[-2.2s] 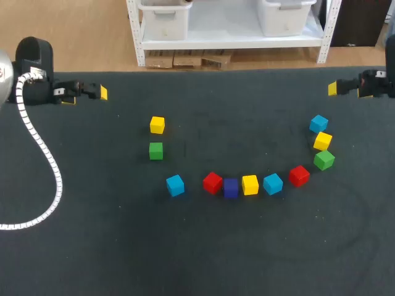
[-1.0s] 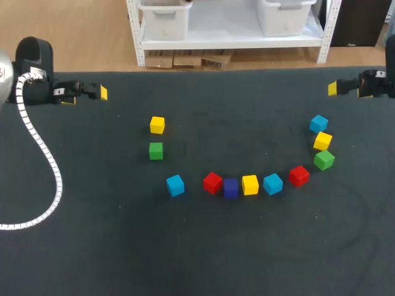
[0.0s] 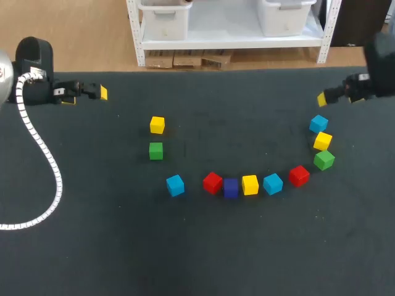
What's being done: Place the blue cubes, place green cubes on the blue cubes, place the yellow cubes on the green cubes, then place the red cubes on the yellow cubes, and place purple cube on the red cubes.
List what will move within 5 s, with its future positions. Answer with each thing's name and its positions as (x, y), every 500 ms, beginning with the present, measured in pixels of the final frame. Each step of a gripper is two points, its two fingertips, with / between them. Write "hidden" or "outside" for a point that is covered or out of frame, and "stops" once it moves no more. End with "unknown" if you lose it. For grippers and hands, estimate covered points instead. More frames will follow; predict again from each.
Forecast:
light blue cube: (318, 124) (318, 124) (318, 124) (318, 124) (318, 123) (309, 113) (276, 114) (260, 134) (255, 141) (251, 139) (248, 137)
robot's right gripper: (322, 103)/(351, 100) (312, 105)/(339, 91) (318, 110)/(337, 93) (315, 124)/(330, 107) (318, 129)/(328, 116) (314, 117)/(318, 110) (277, 108)/(277, 100) (265, 144)/(263, 135) (257, 144)/(256, 135) (253, 139)/(251, 131) (252, 141)/(250, 130)

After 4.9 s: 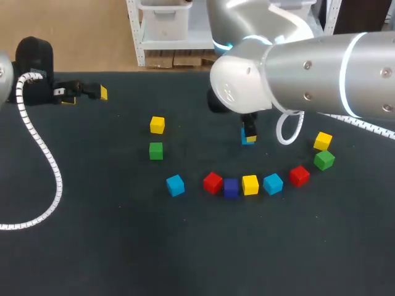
robot's right gripper: (252, 140)/(250, 131) (253, 146)/(250, 123) (254, 136)/(253, 128) (254, 139)/(252, 128) (258, 128)/(255, 103) (272, 138)/(266, 111) (276, 153)/(273, 121) (270, 173)/(264, 140) (279, 193)/(266, 164) (278, 198)/(263, 170) (276, 187)/(270, 175)

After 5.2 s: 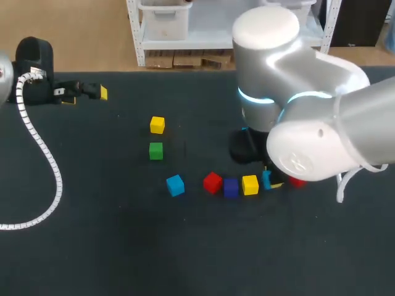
light blue cube: (270, 179) (246, 147) (232, 133) stops
robot's right gripper: (275, 185)/(272, 175) (256, 150)/(253, 139) (232, 141)/(230, 132) (234, 138)/(233, 130) (234, 138)/(233, 130) (234, 136)/(233, 129) (235, 136)/(234, 129) (233, 138)/(231, 120) (232, 137)/(227, 115) (230, 133)/(229, 126) (229, 137)/(228, 129)

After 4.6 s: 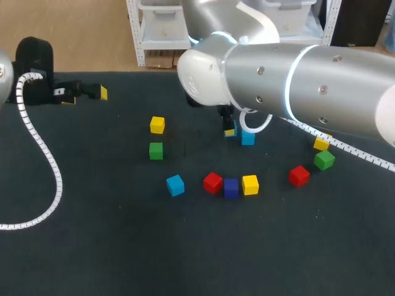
light blue cube: (231, 129) (230, 133) (233, 137) stops
robot's right gripper: (230, 133)/(229, 125) (229, 138)/(228, 130) (232, 142)/(231, 134) (232, 142)/(232, 134) (232, 145)/(230, 133) (233, 142)/(233, 118) (258, 121)/(262, 96) (296, 122)/(305, 96) (316, 130)/(326, 99) (328, 127)/(345, 98) (330, 114)/(351, 87)

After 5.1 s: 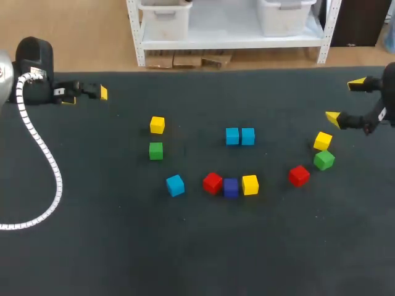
light blue cube: (175, 186) (175, 186) (175, 186) (175, 186) (175, 186) (183, 190) (183, 190) (182, 190) (182, 187) (186, 173) (190, 159)
robot's left gripper: (74, 100)/(103, 96) (74, 100)/(103, 96) (74, 100)/(103, 96) (108, 130)/(139, 139) (137, 155)/(163, 177) (152, 153)/(171, 178) (150, 159)/(176, 180) (161, 172)/(187, 193) (165, 176)/(184, 190) (172, 165)/(179, 174) (175, 141)/(177, 151)

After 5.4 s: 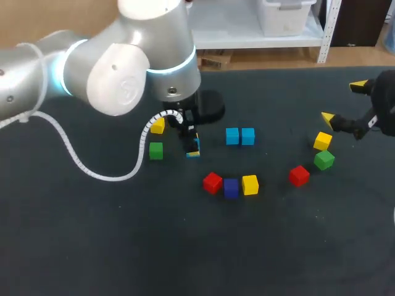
light blue cube: (193, 148) (207, 141) (214, 138) stops
robot's left gripper: (195, 142)/(195, 152) (212, 134)/(211, 144) (219, 134)/(217, 142) (218, 131)/(217, 139) (219, 132)/(218, 139) (218, 132)/(217, 141) (212, 114)/(215, 135) (179, 91)/(193, 110) (167, 107)/(178, 132) (184, 100)/(181, 130) (204, 111)/(203, 137)

